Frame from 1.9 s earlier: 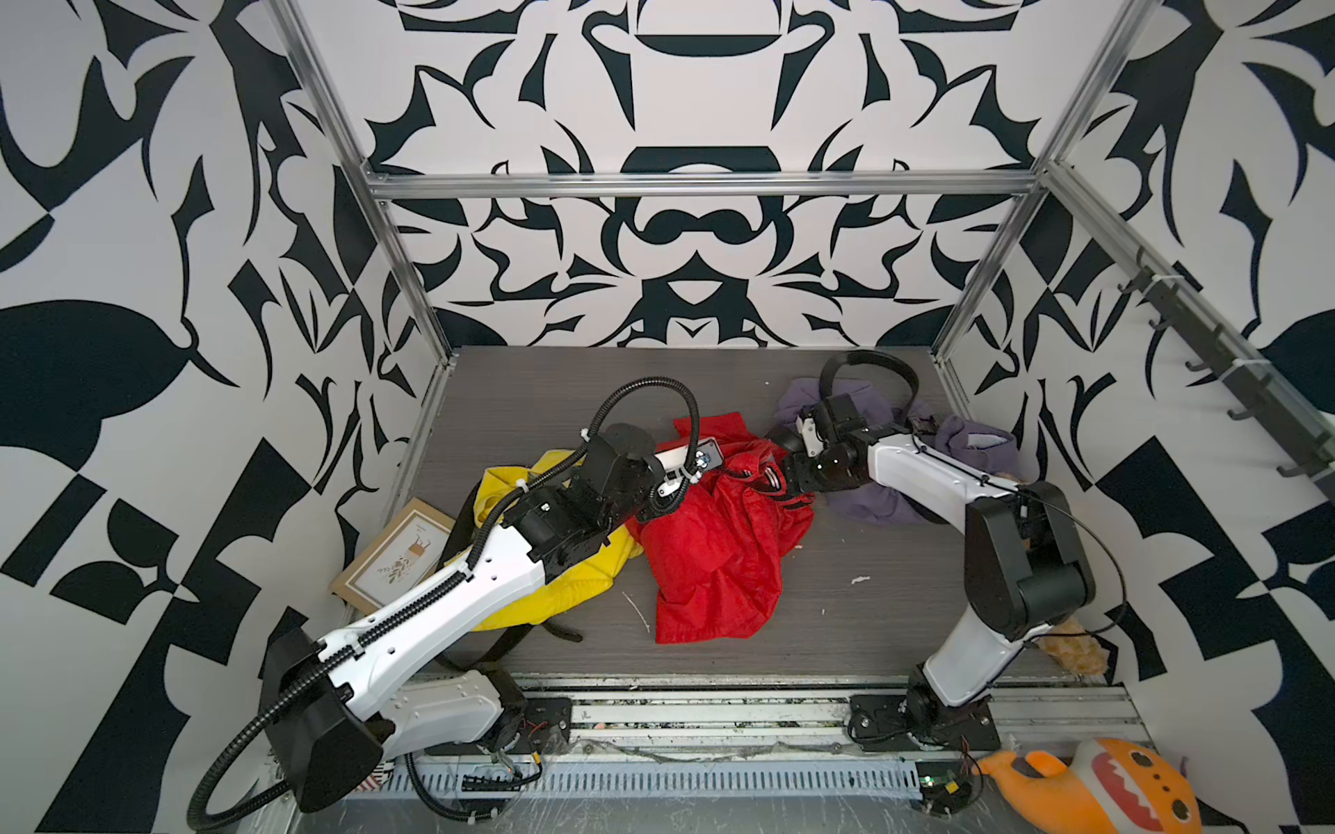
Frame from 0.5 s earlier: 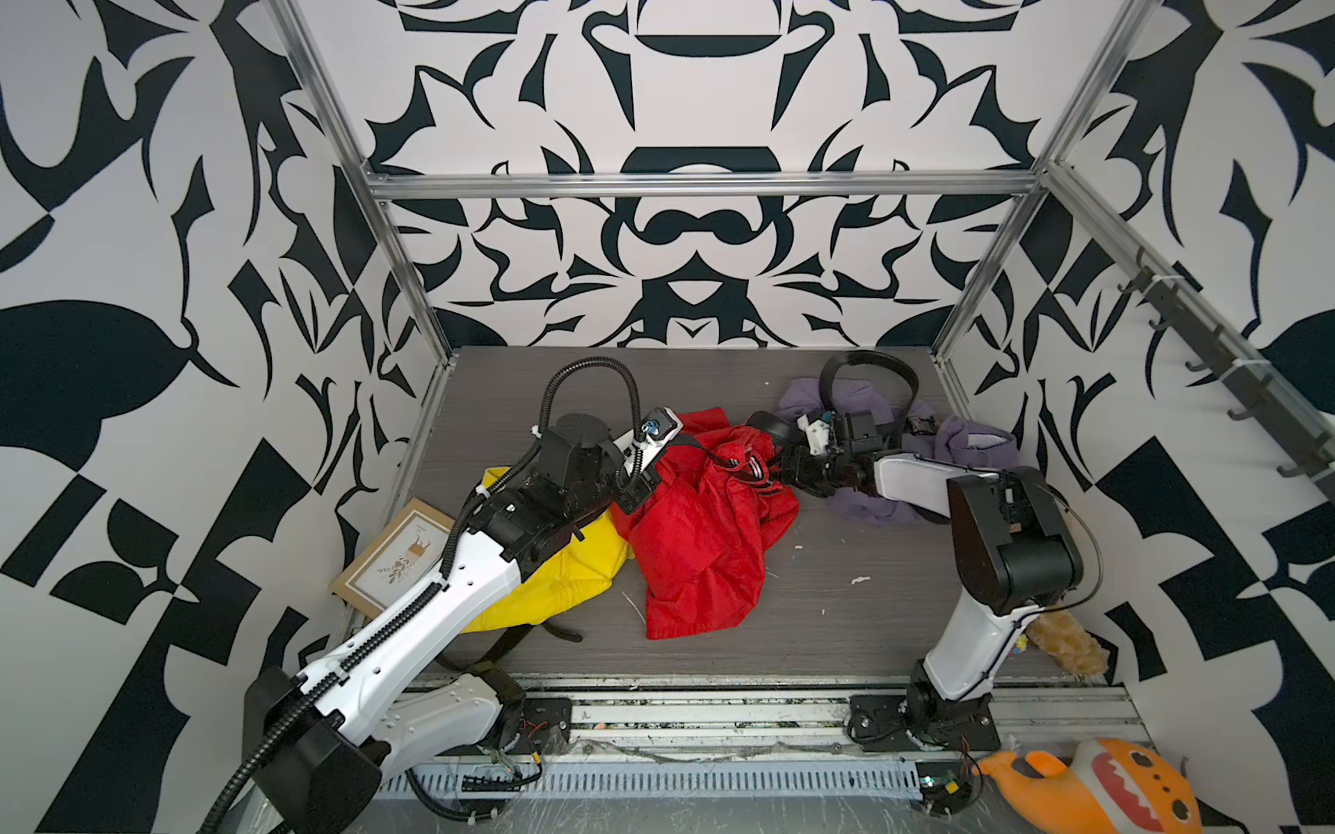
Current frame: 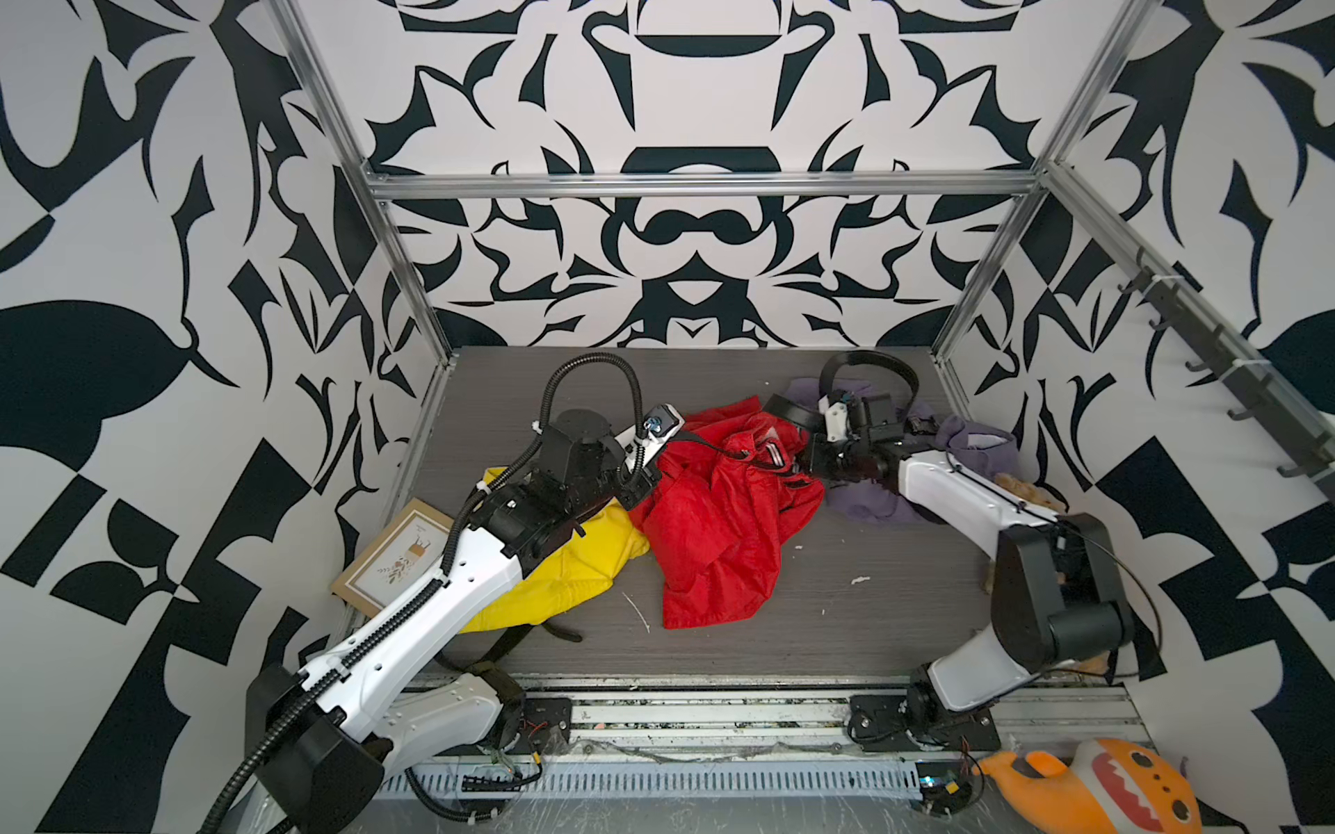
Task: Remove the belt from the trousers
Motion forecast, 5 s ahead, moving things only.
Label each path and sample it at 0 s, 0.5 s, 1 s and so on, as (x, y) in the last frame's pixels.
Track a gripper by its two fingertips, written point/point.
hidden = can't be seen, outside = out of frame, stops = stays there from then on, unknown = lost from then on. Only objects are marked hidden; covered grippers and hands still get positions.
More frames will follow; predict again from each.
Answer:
black belt with metal buckle: (715, 448) (743, 457) (718, 464) (710, 475) (705, 488) (705, 488) (685, 468) (657, 396) (623, 349) (619, 309) (623, 304)
red trousers: (722, 511) (774, 502) (776, 515) (793, 520) (814, 523) (814, 523) (802, 520) (792, 511) (784, 502) stops
robot's left gripper: (660, 441)/(660, 443) (681, 454)/(682, 455) (663, 462)/(664, 463) (644, 415)/(681, 455) (761, 452)/(775, 492) (772, 473)/(772, 474) (742, 446)/(743, 448) (634, 374)/(635, 375) (589, 348)/(590, 349) (586, 287)/(588, 288) (604, 258)/(605, 259)
robot's right gripper: (800, 458)/(803, 459) (873, 456)/(879, 457) (870, 492)/(877, 494) (905, 498)/(915, 500) (902, 497)/(915, 499) (897, 493)/(916, 497) (874, 484)/(896, 488) (871, 482)/(894, 486) (858, 474)/(880, 477) stops

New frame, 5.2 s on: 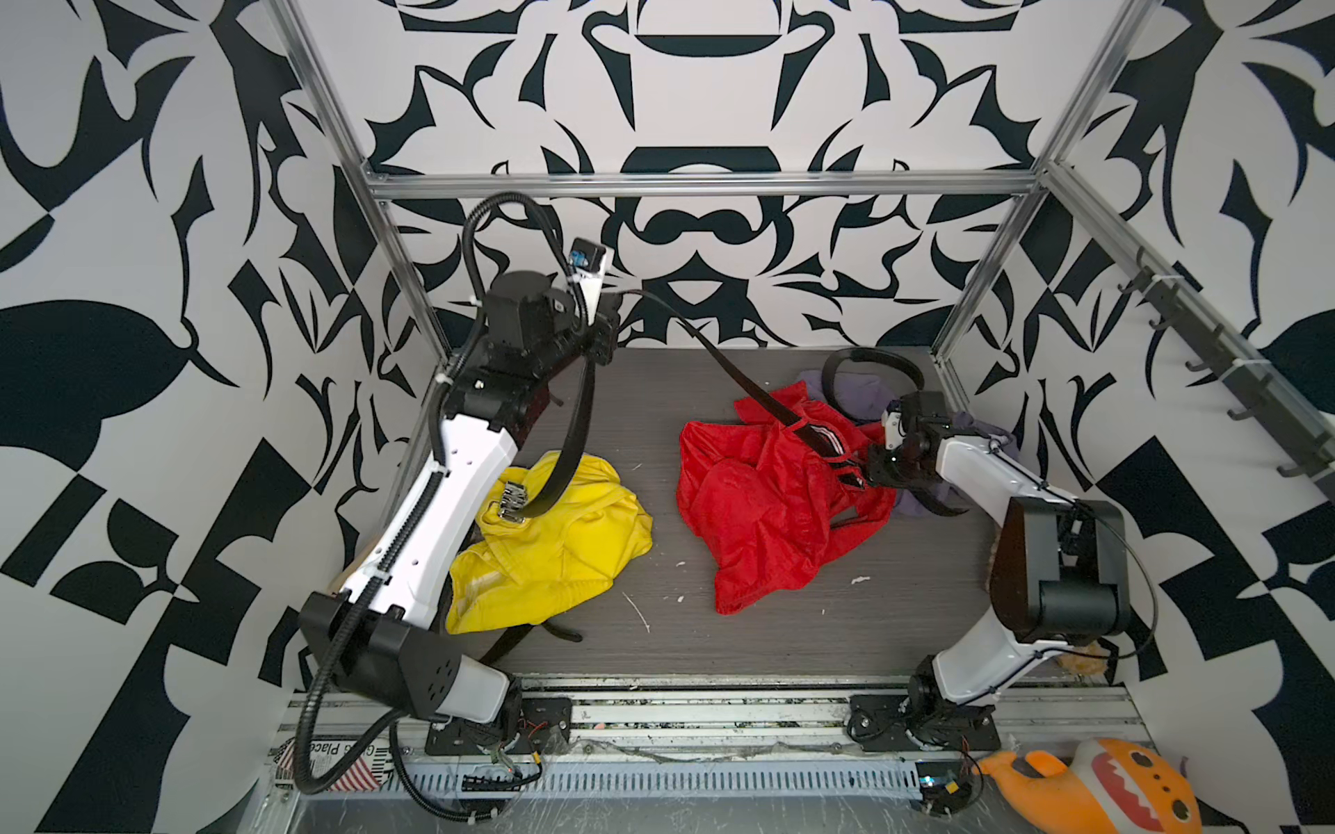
black belt with metal buckle: (622, 313) (651, 407) (663, 427) (667, 416) (665, 413) (659, 412) (647, 407) (633, 377) (657, 377) (685, 392) (697, 402)
robot's left gripper: (616, 298)/(617, 299) (637, 413)/(659, 422) (696, 342)/(752, 378) (772, 371)/(816, 397) (767, 397)/(814, 395) (771, 391)/(791, 387) (774, 390)/(776, 390) (700, 274)/(702, 273) (733, 227)/(735, 226) (749, 382)/(779, 376) (680, 407)/(735, 406)

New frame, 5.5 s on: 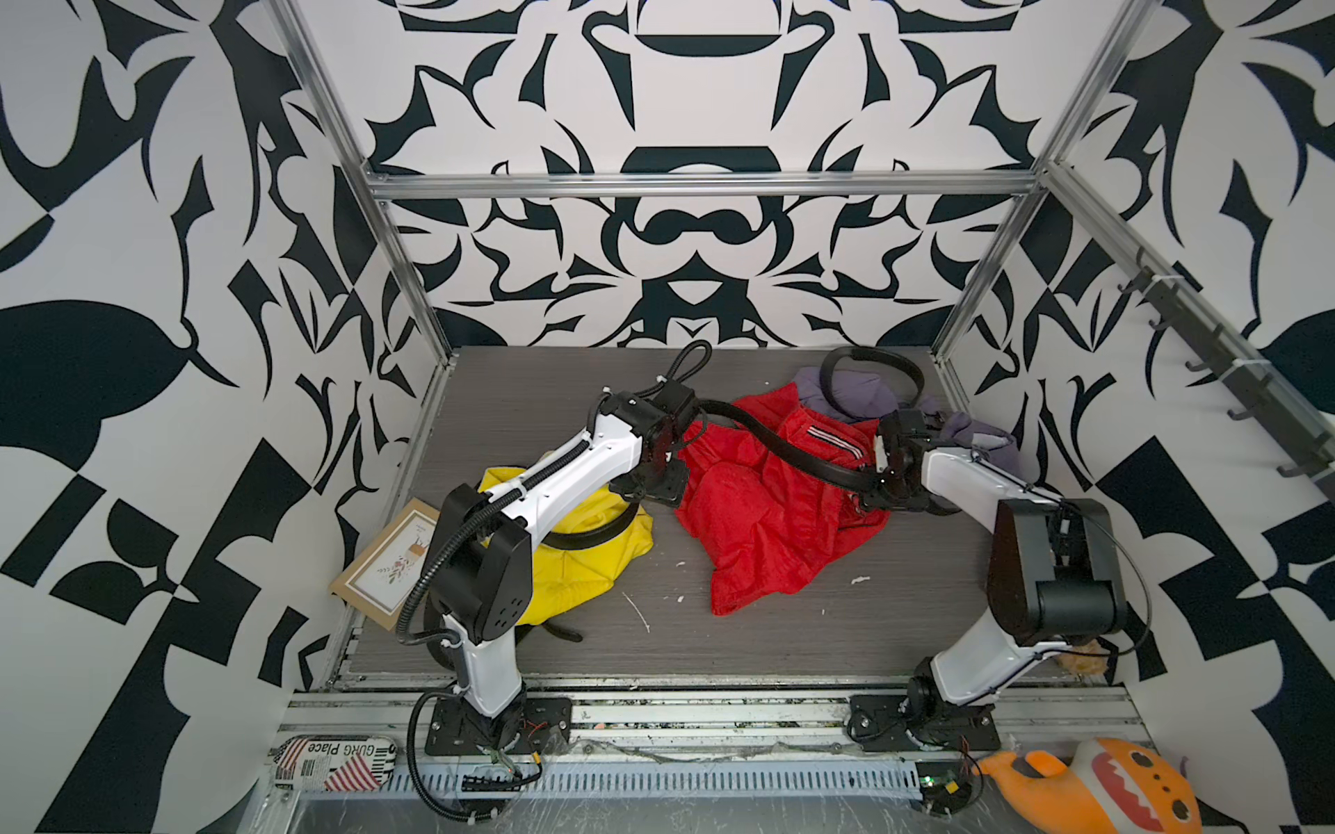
black belt with metal buckle: (709, 413) (709, 413) (730, 344) (751, 427) (749, 431) stops
red trousers: (772, 494) (772, 494) (772, 494) (736, 492) (729, 494) (722, 495) stops
robot's left gripper: (633, 488)/(669, 499) (648, 494)/(648, 494) (682, 361)/(683, 362) (705, 414)/(706, 414) (724, 377)/(725, 377) (691, 416)/(695, 414) (655, 393)/(705, 388) (568, 446)/(622, 455) (539, 480)/(592, 489) (516, 473)/(568, 475) (515, 473)/(567, 474)
robot's right gripper: (861, 501)/(892, 502) (862, 501)/(892, 502) (860, 504)/(890, 505) (814, 512)/(843, 510) (781, 509)/(810, 505) (801, 488)/(841, 479) (826, 468)/(882, 456) (828, 494)/(879, 483) (823, 497)/(869, 487) (821, 490)/(867, 480) (832, 482)/(880, 479)

